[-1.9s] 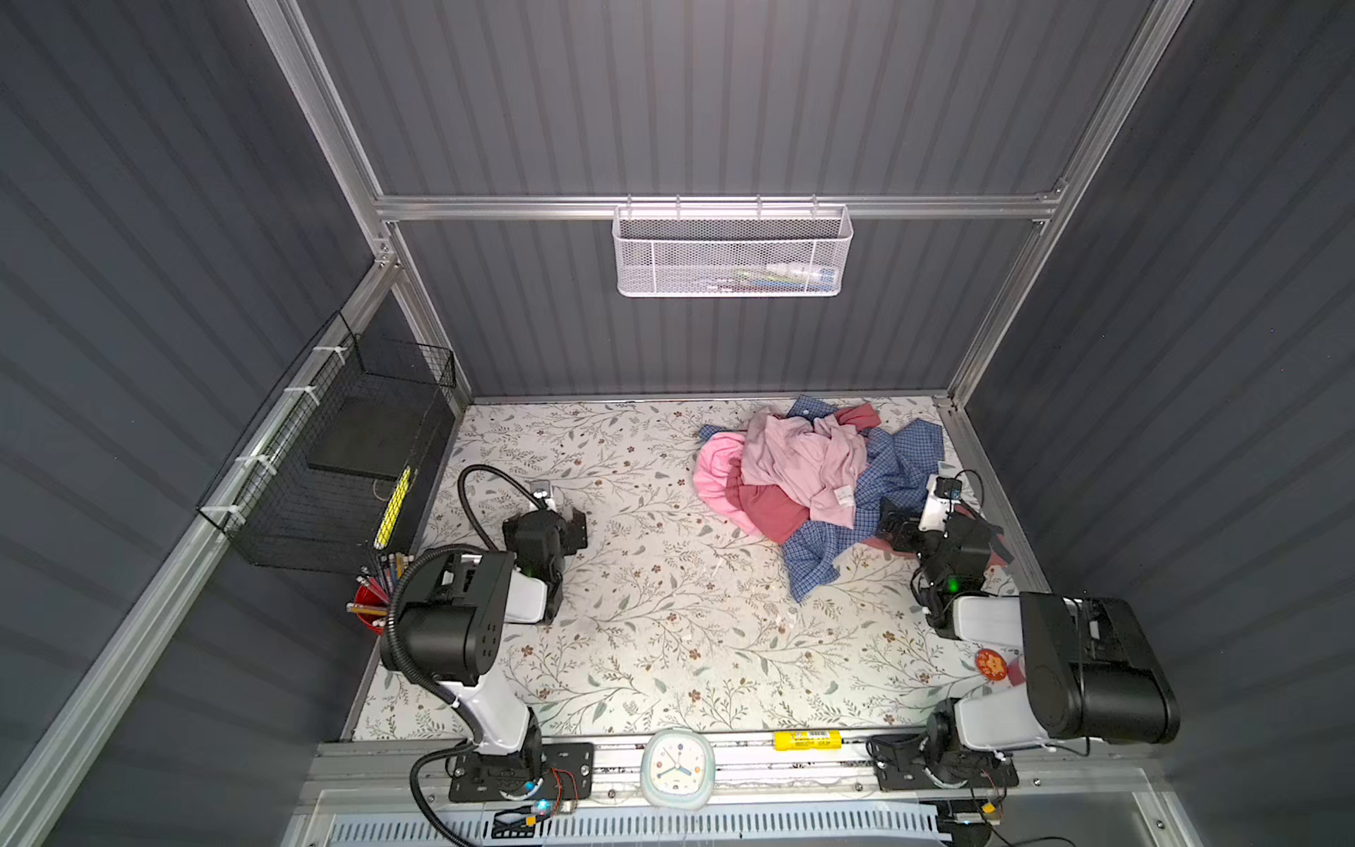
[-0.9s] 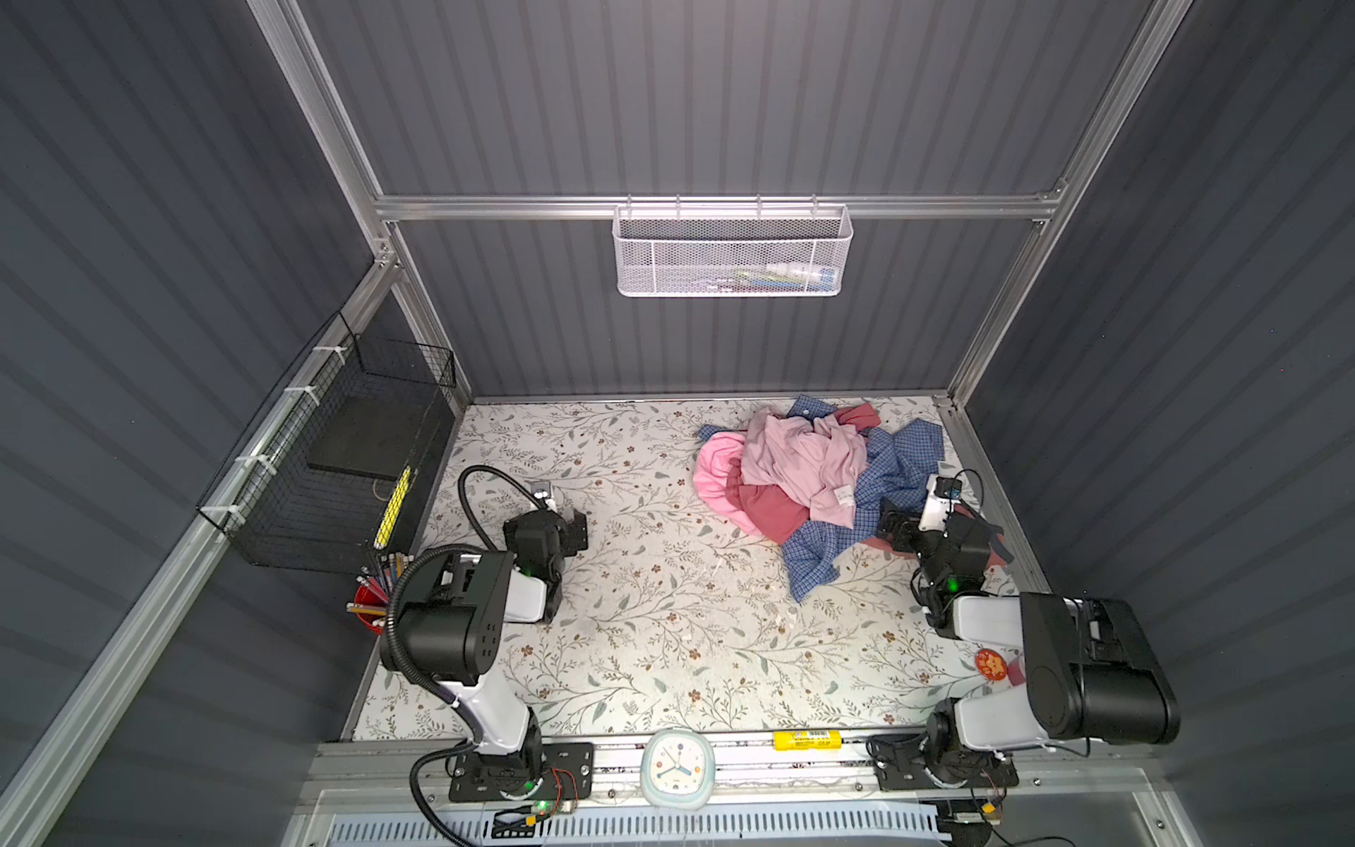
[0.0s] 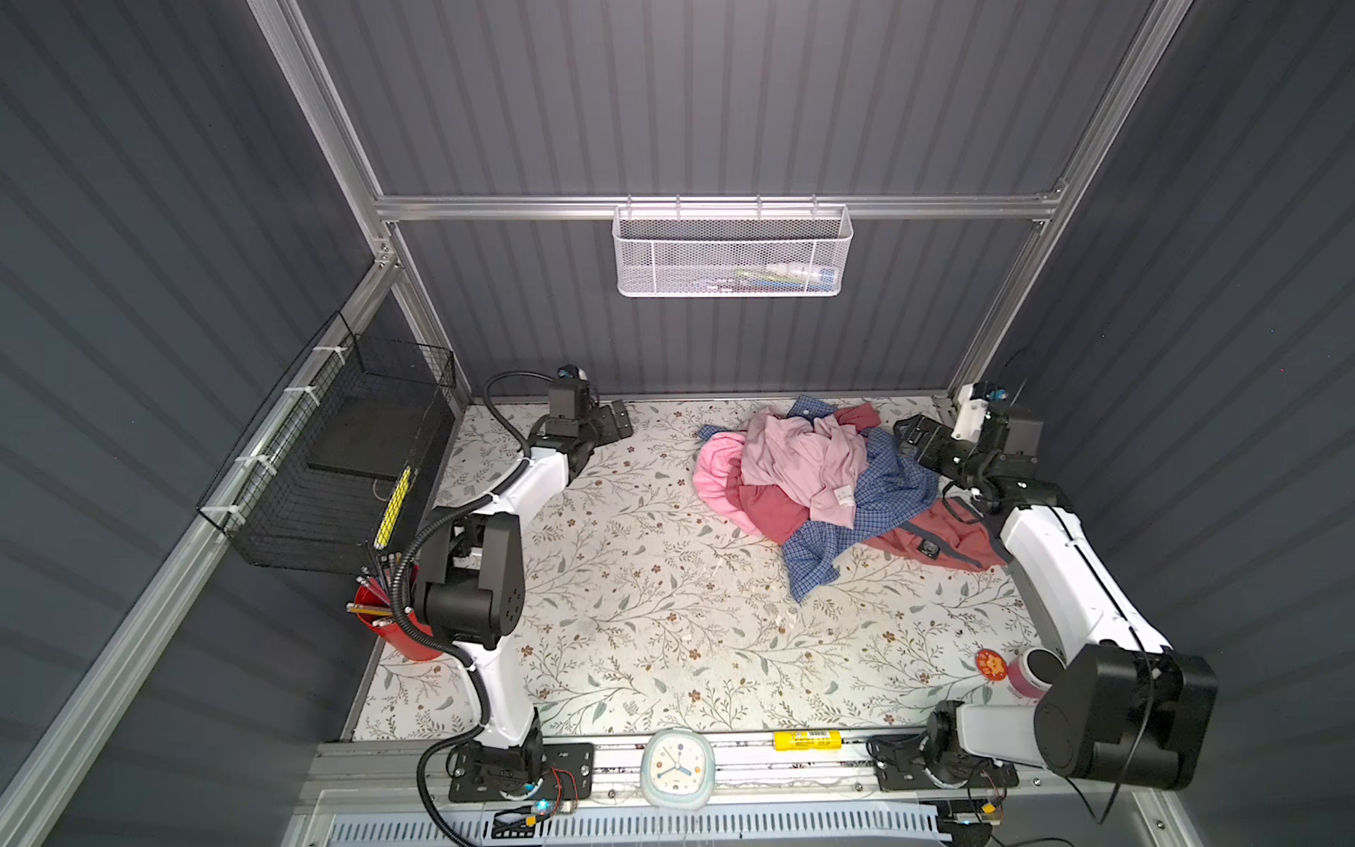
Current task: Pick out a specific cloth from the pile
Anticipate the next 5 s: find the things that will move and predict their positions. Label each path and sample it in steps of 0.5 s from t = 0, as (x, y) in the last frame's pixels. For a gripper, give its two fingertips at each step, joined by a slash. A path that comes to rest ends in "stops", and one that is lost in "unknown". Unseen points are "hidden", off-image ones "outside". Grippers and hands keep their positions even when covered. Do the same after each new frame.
dusty red cloth: (766, 502) (766, 502) (766, 502) (766, 502) (767, 502) (770, 502) (772, 487) (778, 476) (782, 465) (782, 457) (779, 452)
left gripper: (620, 409)/(629, 430) (695, 442)/(696, 467) (734, 478)/(731, 502) (752, 481)/(746, 504) (756, 488)/(750, 502) (756, 489)/(751, 496) (758, 460)/(754, 466) (773, 444)/(768, 451) (787, 426)/(783, 432) (798, 407)/(793, 414) (801, 390)/(797, 397)
right gripper: (896, 440)/(906, 419) (862, 467)/(873, 445) (848, 465)/(861, 443) (847, 464)/(860, 443) (847, 464)/(860, 443) (847, 464)/(860, 443) (843, 462)/(856, 443) (835, 471)/(846, 452) (833, 479)/(841, 464) stops

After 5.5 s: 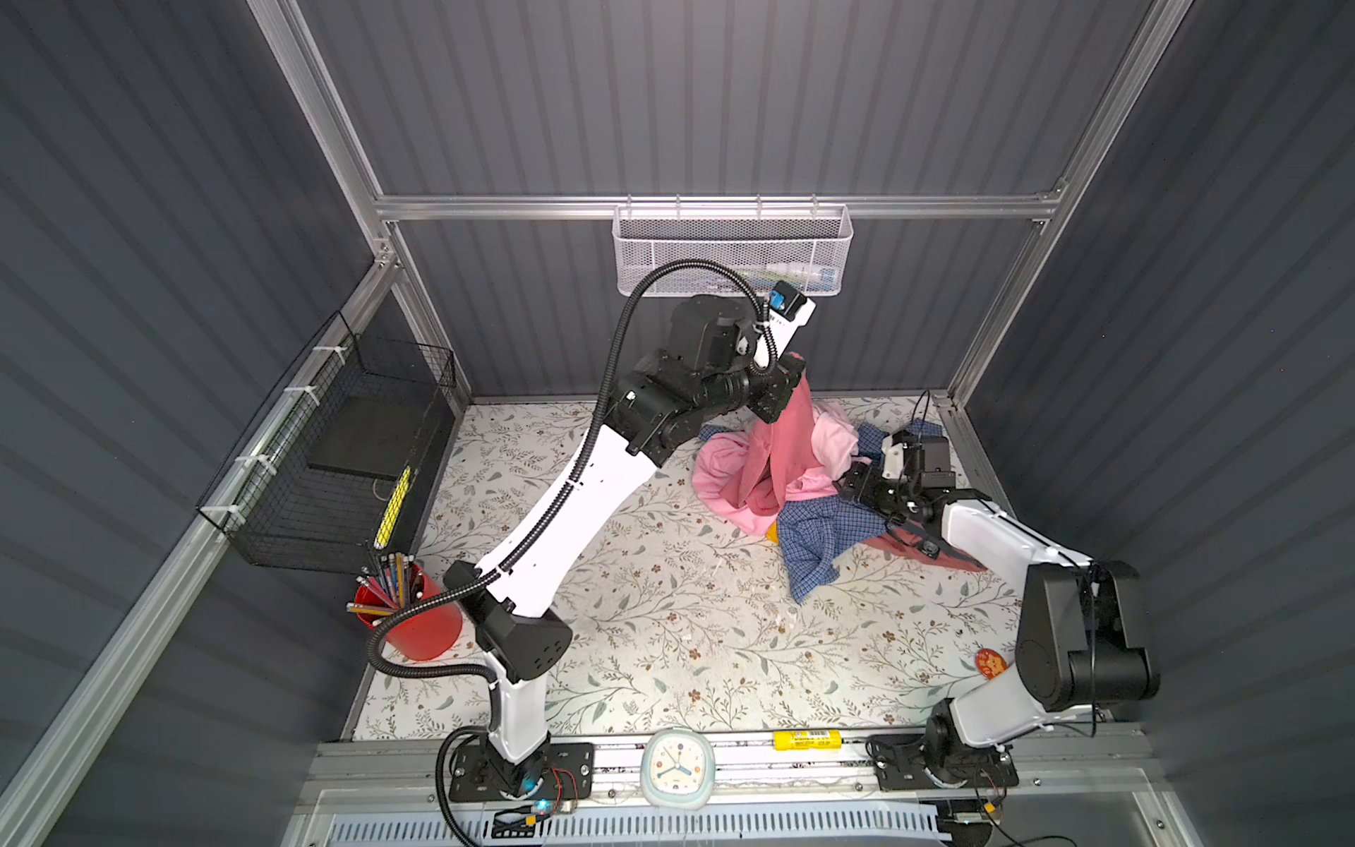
dusty red cloth: (777, 447) (772, 431) (762, 409) (746, 383) (703, 415) (629, 403) (588, 418) (589, 417) (591, 443) (598, 458) (599, 473)
left gripper: (805, 375)/(800, 381) (800, 342)/(794, 348) (788, 307)/(782, 314) (769, 277)/(762, 283) (733, 308)/(728, 314) (628, 322)/(631, 327) (579, 347)/(585, 350) (570, 333)/(576, 337) (584, 339)/(591, 343) (590, 392)/(596, 394) (587, 453)/(594, 457)

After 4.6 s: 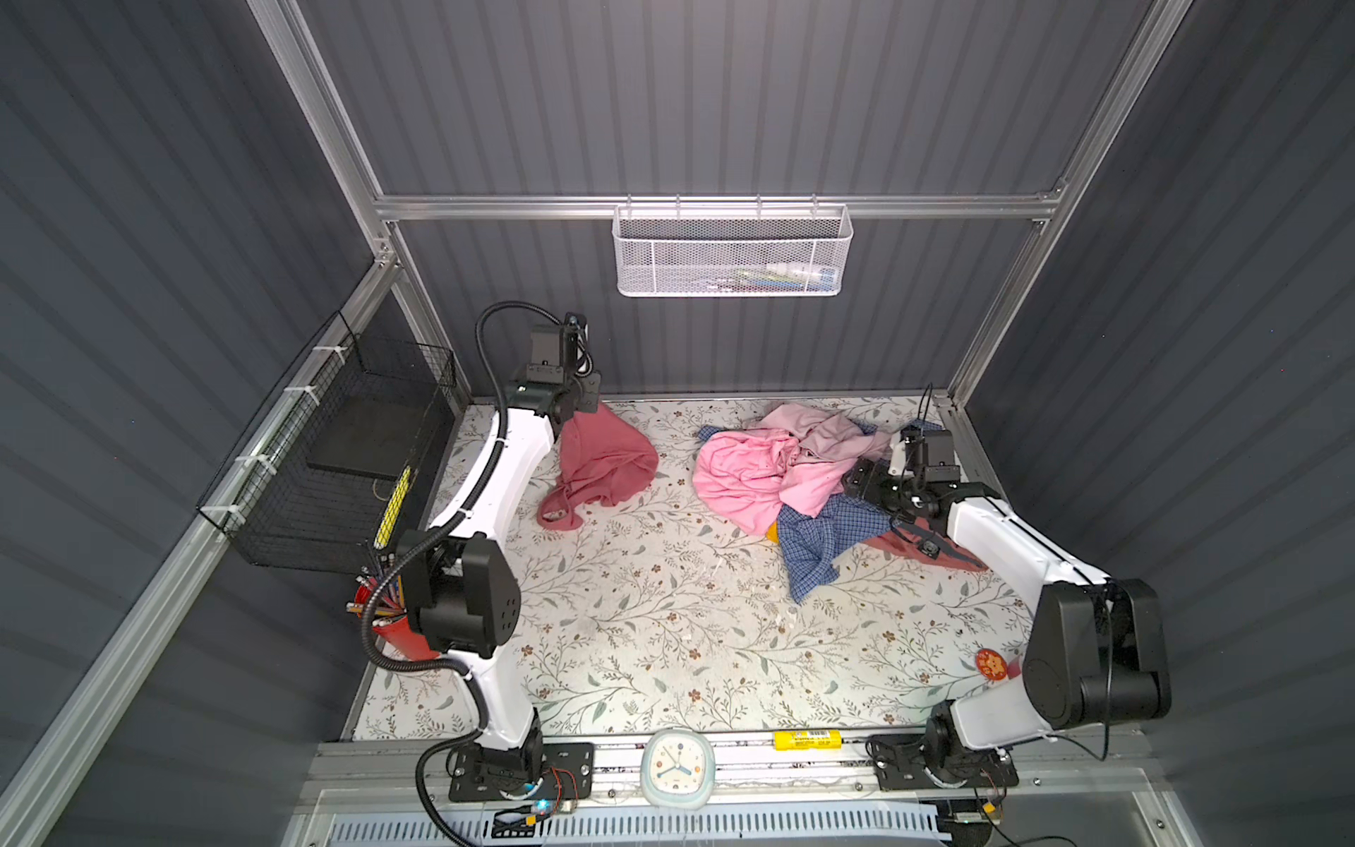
dusty red cloth: (599, 462) (599, 476) (601, 479) (603, 486) (603, 490) (606, 493) (606, 493) (597, 470) (582, 458) stops
left gripper: (591, 402)/(597, 404) (586, 466)/(593, 470) (597, 495)/(603, 498) (594, 497)/(603, 499) (620, 481)/(630, 483) (633, 498)/(646, 500) (618, 491)/(631, 493) (606, 466)/(616, 462) (596, 469)/(609, 462) (589, 476)/(603, 465) (589, 484)/(606, 469)
right gripper: (843, 481)/(847, 470) (843, 481)/(847, 470) (845, 485)/(849, 474) (852, 489)/(859, 472) (857, 489)/(864, 469) (860, 491)/(866, 470) (862, 491)/(868, 470) (864, 485)/(870, 462) (868, 480)/(875, 457) (869, 477)/(875, 454) (876, 487)/(882, 464)

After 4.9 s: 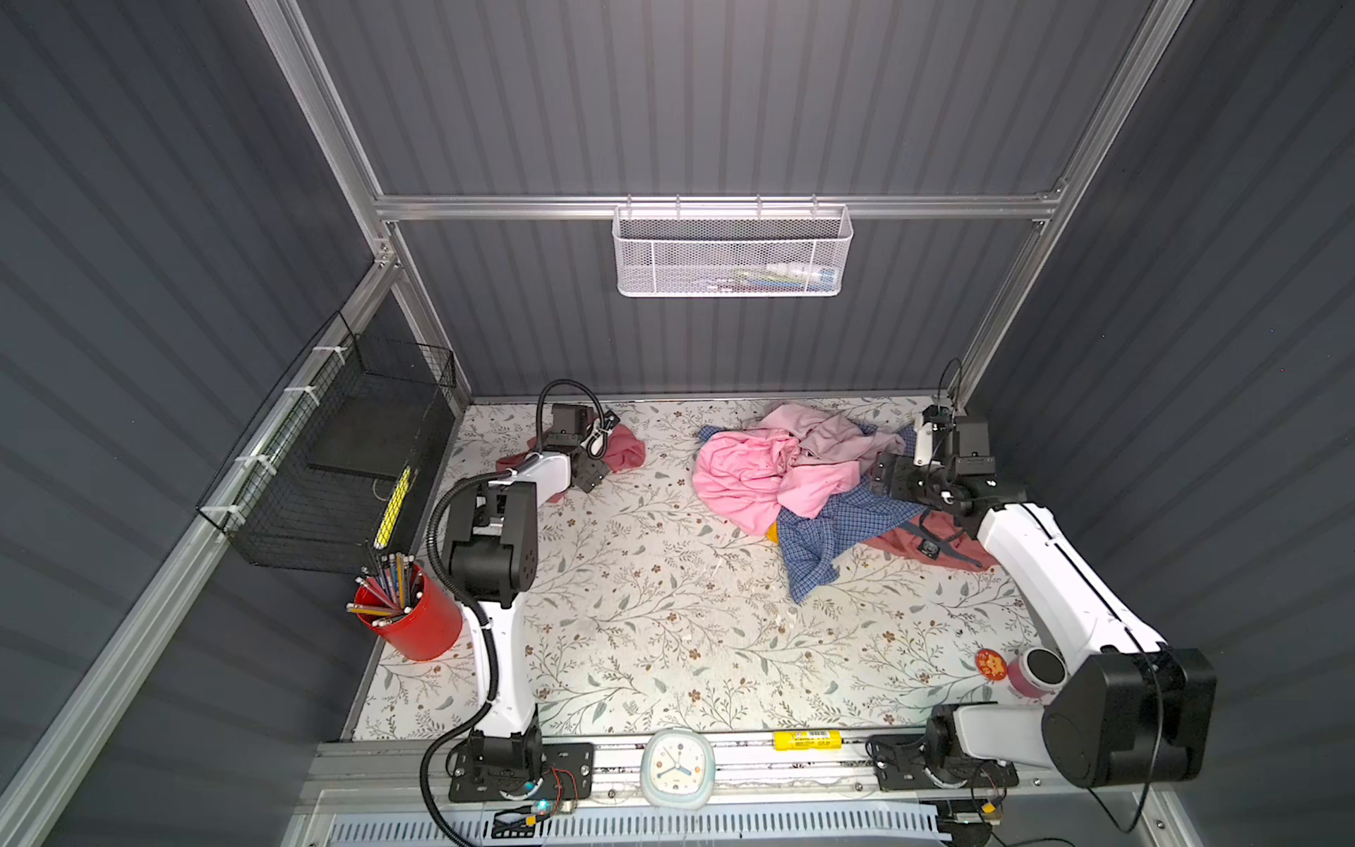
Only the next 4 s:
left gripper: (591, 485)/(608, 470) (586, 482)/(601, 465) (583, 480)/(598, 463) (574, 479)/(592, 464) (550, 479)/(575, 472) (525, 479)/(559, 481) (527, 488)/(561, 492) (539, 500)/(570, 504) (546, 508)/(576, 512)
right gripper: (874, 483)/(881, 459) (879, 500)/(884, 475) (880, 513)/(884, 487) (879, 524)/(883, 498) (880, 532)/(884, 507) stops

